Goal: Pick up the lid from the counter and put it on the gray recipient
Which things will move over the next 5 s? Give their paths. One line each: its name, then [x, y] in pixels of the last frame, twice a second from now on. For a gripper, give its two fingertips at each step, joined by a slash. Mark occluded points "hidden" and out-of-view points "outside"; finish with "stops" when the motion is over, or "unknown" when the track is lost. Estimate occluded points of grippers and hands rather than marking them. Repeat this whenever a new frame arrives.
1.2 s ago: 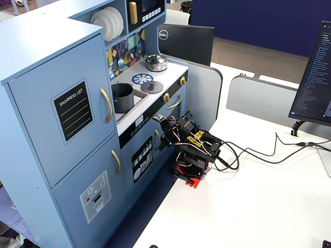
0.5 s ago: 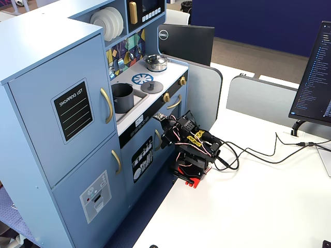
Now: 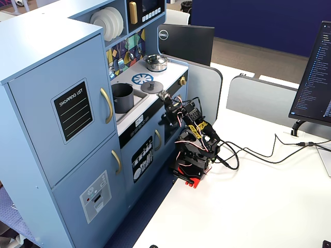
gray round lid: [152, 87] [152, 87] [152, 87] [152, 87] [151, 86] [149, 83] [140, 77] [128, 76] [122, 84] [121, 87] [121, 89]
black robot gripper: [158, 124]/[160, 122] [153, 92]/[159, 91] [149, 86]/[159, 83] [146, 86]/[155, 83] [145, 83]/[152, 81] [144, 80]/[149, 78] [136, 74]/[140, 72] [123, 73]/[127, 71] [116, 83]/[119, 80] [115, 87]/[119, 84] [115, 89]/[119, 86]

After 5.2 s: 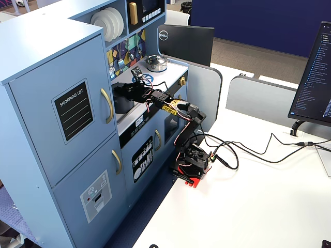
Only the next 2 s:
black robot gripper: [115, 90]/[119, 86] [123, 97]/[130, 90] [153, 129]/[155, 126] [158, 145]/[160, 143] [160, 152]/[162, 151]

